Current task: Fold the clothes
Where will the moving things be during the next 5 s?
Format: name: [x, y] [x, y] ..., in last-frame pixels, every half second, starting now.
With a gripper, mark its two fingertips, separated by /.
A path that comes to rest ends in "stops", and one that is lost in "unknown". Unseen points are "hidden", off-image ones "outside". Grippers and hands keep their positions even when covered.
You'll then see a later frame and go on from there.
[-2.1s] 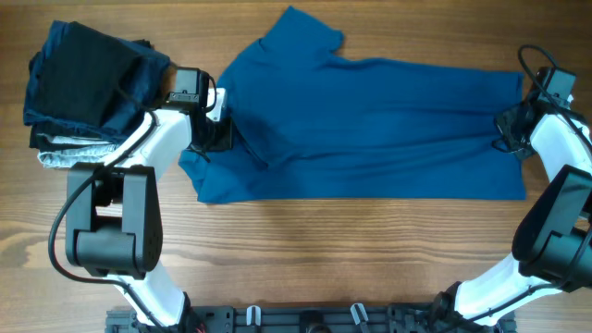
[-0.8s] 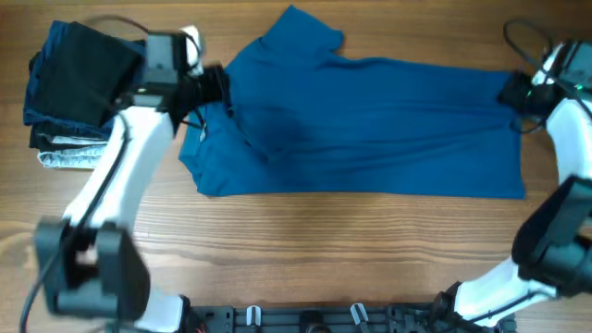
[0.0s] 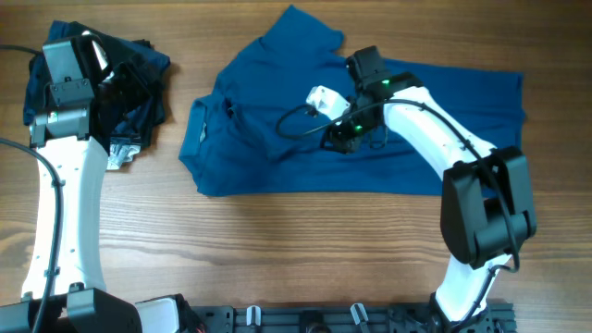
blue polo shirt: [352, 123] [352, 123] [351, 122] [351, 121] [351, 121] [351, 121] [351, 121] [351, 121] [357, 125] [374, 132] [374, 132]
robot's right gripper: [320, 147]/[328, 131] [305, 149]/[311, 130] [302, 127]/[302, 127] [300, 119]/[318, 102] [366, 137]/[375, 122] [366, 140]/[366, 139] [362, 126]/[368, 117] [414, 127]/[414, 127] [518, 196]/[518, 196] [485, 110]/[488, 111] [305, 169]/[317, 142]

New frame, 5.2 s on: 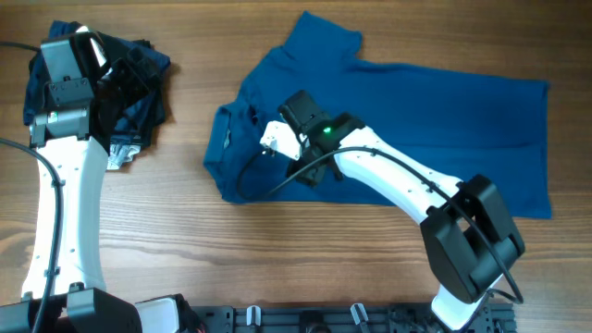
robot's left gripper: [111, 91]/[151, 65] [111, 91]/[151, 65] [111, 91]/[151, 65] [111, 91]/[151, 65] [111, 91]/[151, 65] [120, 75]/[159, 49] [260, 171]/[260, 171] [234, 198]/[234, 198] [247, 59]/[247, 59] [257, 84]/[257, 84] [224, 96]/[224, 96]
robot's right gripper: [296, 175]/[306, 144] [291, 170]/[296, 152] [308, 128]/[308, 128] [317, 107]/[318, 107] [327, 88]/[370, 72] [506, 98]/[555, 119] stops

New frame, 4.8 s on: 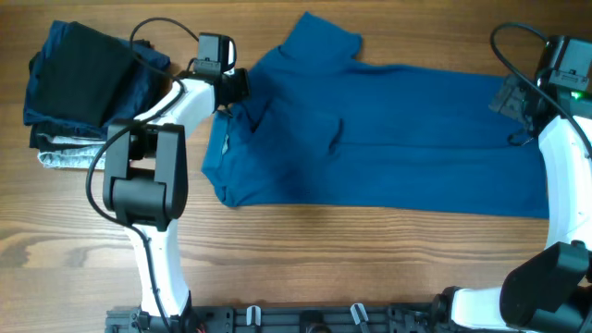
blue polo shirt: [374, 133] [359, 133] stops
robot's left gripper: [239, 89]/[239, 89] [209, 80]/[209, 80] [182, 31]/[230, 22] [182, 44]/[230, 35] [182, 44]/[230, 35] [191, 16]/[237, 4] outside [258, 18]/[291, 15] [269, 27]/[298, 30] [270, 27]/[298, 43] [269, 36]/[291, 47]
robot's right gripper: [507, 98]/[556, 120] [507, 98]/[556, 120] [507, 98]/[556, 120] [507, 98]/[556, 120] [507, 98]/[556, 120] [505, 66]/[545, 84] [527, 48]/[564, 67] [509, 52]/[546, 64] [486, 70]/[525, 78] [484, 74]/[522, 83] [485, 73]/[525, 78]

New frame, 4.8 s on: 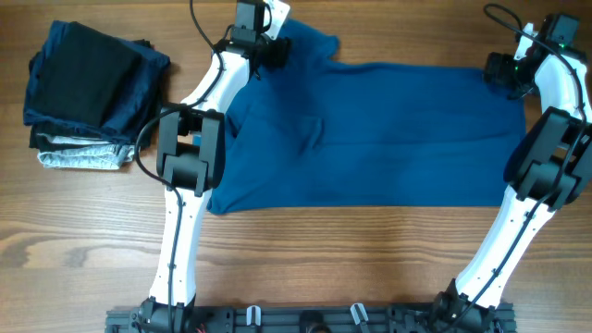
blue polo shirt: [356, 132] [356, 132] [356, 132] [356, 132] [356, 132] [354, 131] [354, 150] [352, 157] [351, 161] stops
robot's left gripper: [269, 36]/[290, 46] [272, 39]/[283, 44] [272, 40]/[283, 44] [273, 41]/[281, 45] [278, 43]/[278, 43] [275, 30]/[275, 30] [252, 83]/[252, 83] [242, 151]/[242, 151] [222, 166]/[256, 167] [215, 115]/[260, 114] [215, 115]/[260, 114]
robot's right gripper: [483, 75]/[522, 83] [488, 74]/[520, 78] [500, 74]/[514, 77] [500, 73]/[532, 79] [504, 75]/[504, 75] [507, 76]/[507, 77] [507, 107]/[507, 107] [518, 145]/[519, 145] [504, 148]/[529, 160] [491, 97]/[512, 107] [323, 122]/[336, 112]

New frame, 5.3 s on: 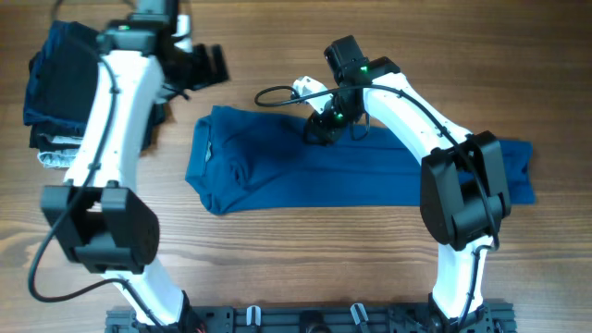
robot's left gripper: [184, 90]/[228, 76] [136, 94]/[175, 68] stops
robot's right gripper: [304, 140]/[314, 127] [313, 146]/[319, 136] [317, 181]/[328, 170] [308, 198]/[329, 188] [324, 173]/[361, 162] [305, 185]/[321, 179] [325, 164]/[325, 164] [326, 178]/[327, 177] [318, 190]/[327, 189] [362, 170]/[362, 169] [382, 193]/[383, 194]

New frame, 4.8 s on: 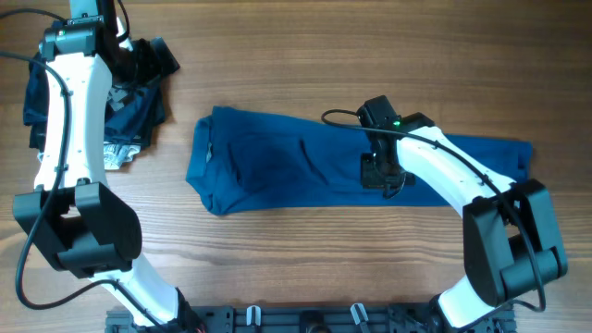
robot's right gripper: [379, 184]/[380, 184] [385, 188]/[387, 188] [428, 181]/[428, 181] [456, 157]/[456, 157] [473, 166]/[473, 166] [505, 180]/[505, 180] [502, 150]/[505, 152] [522, 190]/[523, 191] [523, 163]/[523, 164] [502, 189]/[502, 189] [521, 123]/[533, 132]

